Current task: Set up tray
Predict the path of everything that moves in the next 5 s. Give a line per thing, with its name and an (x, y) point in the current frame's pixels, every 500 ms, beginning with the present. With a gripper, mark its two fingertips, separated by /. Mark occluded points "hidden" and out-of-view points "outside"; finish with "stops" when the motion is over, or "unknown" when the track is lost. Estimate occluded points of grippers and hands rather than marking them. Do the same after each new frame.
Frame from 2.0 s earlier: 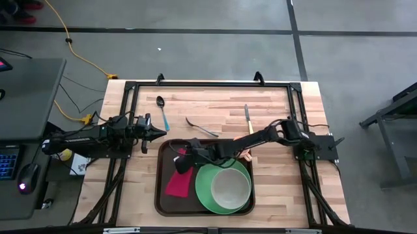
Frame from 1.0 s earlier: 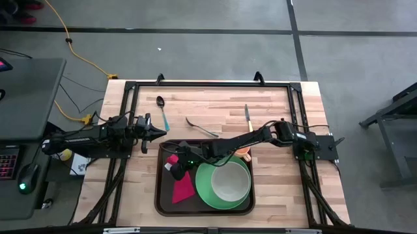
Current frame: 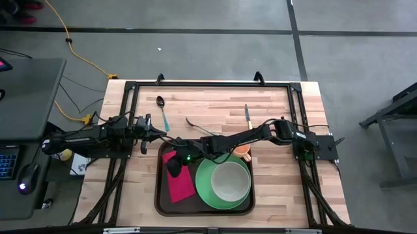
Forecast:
red folded napkin: (178, 176) (177, 176) (177, 176) (175, 176) (174, 175) (174, 175) (174, 175) (174, 175) (175, 175) (176, 172) (178, 168)
robot's left gripper: (166, 134)/(166, 135) (166, 132)/(166, 133) (159, 121)/(159, 121) (164, 126)/(164, 126) (162, 112)/(162, 113) (161, 110)/(161, 110) (161, 110)/(161, 110) (161, 111)/(161, 111) stops
robot's right gripper: (164, 165)/(166, 162) (189, 146)/(189, 146) (234, 112)/(234, 112) (238, 121)/(238, 121) (189, 142)/(189, 142) (179, 154)/(179, 154) (171, 159)/(171, 159) (172, 162)/(172, 162) (176, 162)/(176, 162) (179, 153)/(179, 153) (185, 152)/(185, 152)

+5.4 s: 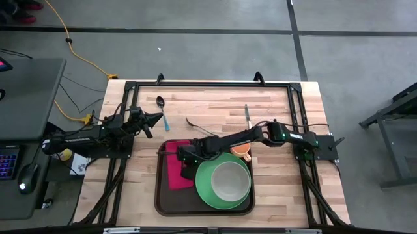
robot's left gripper: (163, 114)/(163, 114) (163, 115)/(163, 116) (163, 115)/(163, 116) (163, 116)/(164, 117) (166, 127)/(166, 128) (166, 131)/(166, 132) (164, 139)/(164, 140) (168, 156)/(168, 157) (178, 167)/(177, 168) (184, 176)/(183, 177) (180, 186)/(180, 187)
robot's right gripper: (186, 163)/(186, 163) (183, 168)/(183, 168) (181, 172)/(181, 172) (176, 169)/(176, 169) (183, 133)/(183, 133) (230, 98)/(230, 98) (235, 90)/(235, 90) (274, 54)/(274, 54) (279, 56)/(279, 56) stops

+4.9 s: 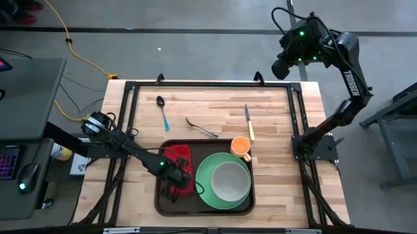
red folded napkin: (178, 170) (176, 174) (174, 179) stops
robot's left gripper: (182, 182)/(182, 183) (175, 194)/(174, 195) (182, 184)/(181, 185) (180, 116)/(180, 118) (155, 103)/(156, 104) (155, 104)/(156, 105) (154, 105)/(154, 106) (152, 104)/(152, 105) stops
robot's right gripper: (277, 58)/(277, 58) (276, 58)/(276, 58) (275, 59)/(275, 59) (275, 63)/(275, 63) (257, 91)/(257, 91) (253, 113)/(254, 113) (246, 120)/(252, 119) (247, 124)/(253, 123) (244, 125)/(249, 125) stops

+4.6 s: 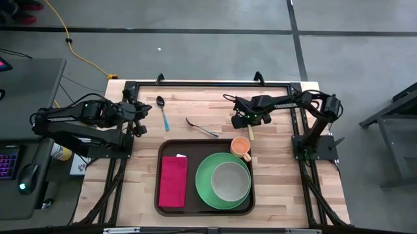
knife with cream handle: (250, 122) (249, 122) (249, 122) (251, 122) (259, 122) (263, 127) (244, 143) (212, 151) (182, 157) (172, 165) (178, 174)
robot's right gripper: (244, 129)/(249, 128) (245, 128)/(250, 128) (245, 129)/(249, 128) (247, 129)/(247, 128) (262, 123)/(262, 123) (266, 133)/(266, 133) (245, 148)/(245, 148) (214, 158)/(215, 158) (177, 159)/(177, 159) (170, 171)/(170, 171) (176, 176)/(176, 176)

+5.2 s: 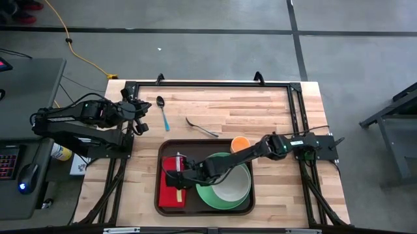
robot's left gripper: (150, 103)/(151, 104) (150, 103)/(151, 105) (151, 104)/(151, 105) (150, 105)/(151, 106) (150, 105)/(151, 106) (149, 105)/(150, 106) (152, 108)/(152, 110) (157, 118)/(157, 119) stops
robot's right gripper: (177, 181)/(178, 181) (177, 183)/(178, 183) (178, 184)/(178, 184) (179, 186)/(180, 186) (172, 183)/(175, 183) (161, 160)/(164, 159) (189, 135)/(192, 133) (197, 127)/(199, 124) (196, 129)/(198, 123) (197, 130)/(199, 125) (199, 133)/(200, 132)

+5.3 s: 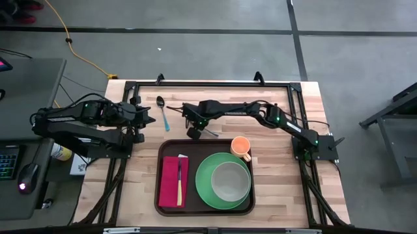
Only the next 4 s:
metal fork: (201, 127) (200, 128) (197, 123) (192, 118) (187, 118) (184, 113) (184, 108) stops
robot's left gripper: (154, 119)/(155, 120) (155, 119)/(155, 120) (155, 119)/(155, 120) (154, 119)/(155, 120) (154, 118)/(155, 120) (158, 115)/(158, 116) (171, 119)/(171, 120) (178, 114)/(178, 116) (183, 112)/(184, 113)
robot's right gripper: (200, 134)/(200, 134) (194, 128)/(194, 128) (195, 123)/(195, 123) (190, 115)/(190, 115) (178, 127)/(178, 127) (178, 117)/(178, 117) (177, 108)/(177, 108) (183, 106)/(183, 106) (182, 107)/(182, 107)

